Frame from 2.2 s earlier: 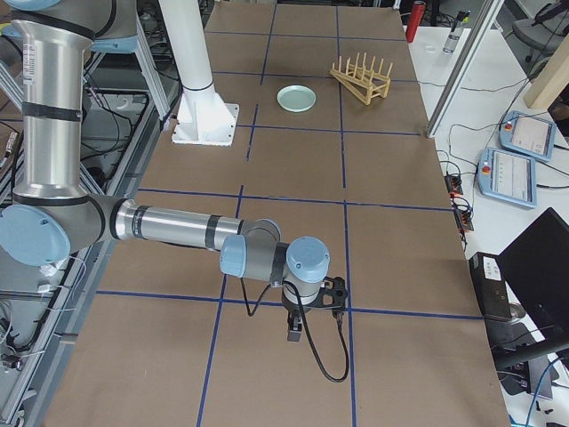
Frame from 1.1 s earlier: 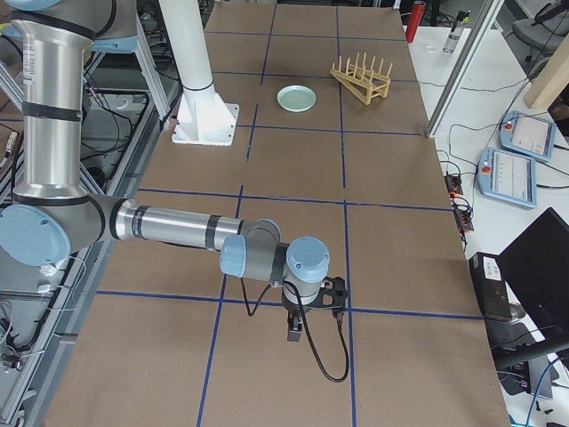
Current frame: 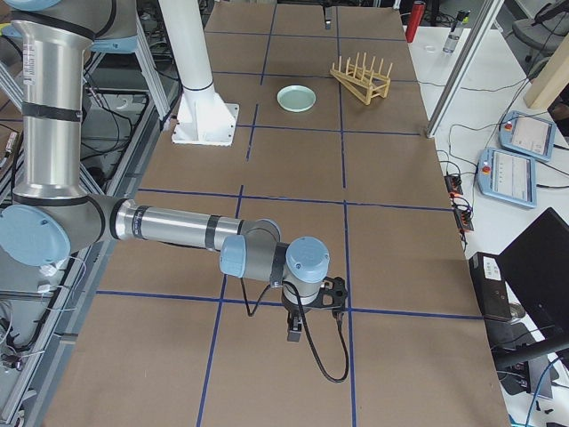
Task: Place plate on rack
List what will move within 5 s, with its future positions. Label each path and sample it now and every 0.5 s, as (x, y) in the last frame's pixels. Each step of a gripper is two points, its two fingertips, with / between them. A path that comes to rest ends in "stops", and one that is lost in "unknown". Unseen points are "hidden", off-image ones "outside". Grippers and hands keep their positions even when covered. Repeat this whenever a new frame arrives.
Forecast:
pale green plate: (296, 98) (296, 98) (296, 98) (296, 98) (296, 98) (296, 98) (297, 99) (300, 97) (314, 86) (338, 61) (362, 36)
robot's left gripper: (325, 26)/(326, 33) (311, 62)/(316, 70) (304, 84)/(311, 97) (301, 97)/(308, 110) (299, 103)/(305, 115) (301, 109)/(304, 115) (302, 112)/(303, 113) (306, 107)/(307, 108) (329, 80)/(329, 80) (353, 37)/(353, 37) (371, 19)/(372, 19)

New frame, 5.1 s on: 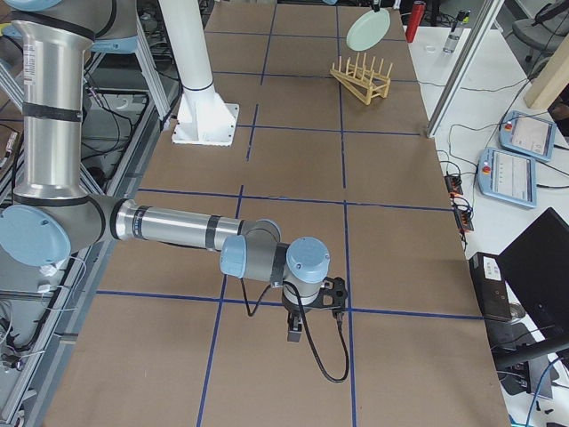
pale green plate: (368, 29) (380, 25) (387, 27) (384, 38) (383, 45) (381, 52) (379, 56) (378, 60) (377, 63) stops
robot's left gripper: (377, 16)/(378, 15) outside (392, 11)/(392, 10) (389, 24)/(389, 23) (388, 31)/(388, 30) (386, 39)/(386, 39) (383, 46)/(383, 45) (381, 49)/(381, 49) (381, 50)/(381, 50) (377, 53)/(384, 44) (364, 58)/(373, 52)

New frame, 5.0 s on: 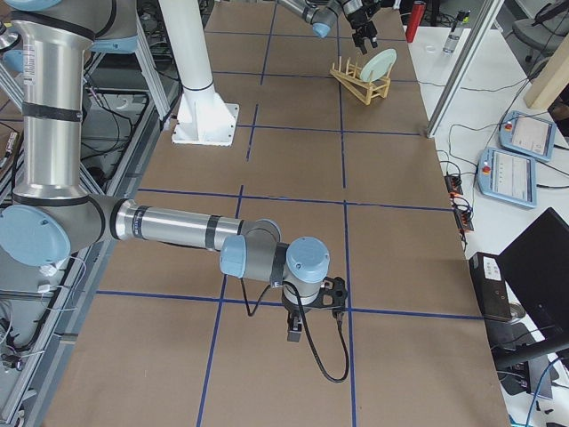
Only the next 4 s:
robot's left gripper: (364, 58)/(373, 52) (350, 49)/(355, 54) (344, 23)/(343, 32) (330, 2)/(326, 10) outside/(317, 1) outside outside stops

